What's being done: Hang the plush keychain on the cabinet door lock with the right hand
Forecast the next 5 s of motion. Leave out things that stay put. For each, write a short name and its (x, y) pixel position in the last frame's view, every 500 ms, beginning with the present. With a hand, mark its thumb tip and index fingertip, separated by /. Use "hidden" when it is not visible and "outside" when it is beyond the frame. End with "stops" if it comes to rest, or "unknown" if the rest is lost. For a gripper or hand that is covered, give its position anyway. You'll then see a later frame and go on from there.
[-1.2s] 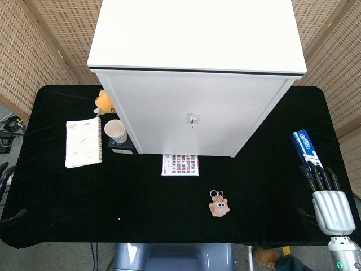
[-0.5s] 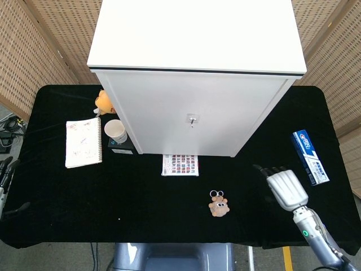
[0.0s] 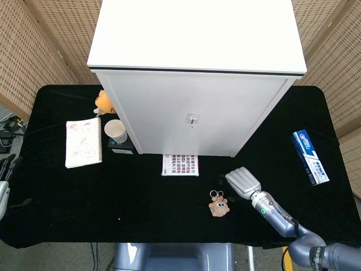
brown plush keychain: (219, 205) (219, 205) (219, 205) (218, 205) (218, 205) (218, 205) (209, 197) (199, 185) (196, 166) (197, 147) (190, 143)
right robot hand: (228, 198)/(221, 183) (219, 194)/(215, 186) (213, 194)/(213, 188) (212, 194)/(213, 189) (211, 194)/(212, 190) (211, 193)/(211, 190) (205, 188)/(203, 184) (199, 179)/(196, 175) (198, 162)/(195, 158) (198, 142)/(195, 138) (189, 137)/(185, 133)

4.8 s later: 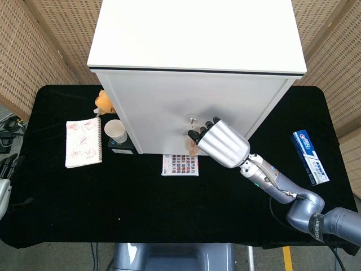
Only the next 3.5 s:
brown plush keychain: (193, 145) (186, 141) (189, 139) (188, 139) (187, 140) (188, 141) stops
right robot hand: (193, 138)/(190, 133) (182, 135)/(178, 132) (186, 128)/(183, 123) (183, 129)/(179, 125) (180, 131)/(175, 126) (182, 132)/(177, 126) (201, 139)/(196, 129) (251, 163)/(240, 136)

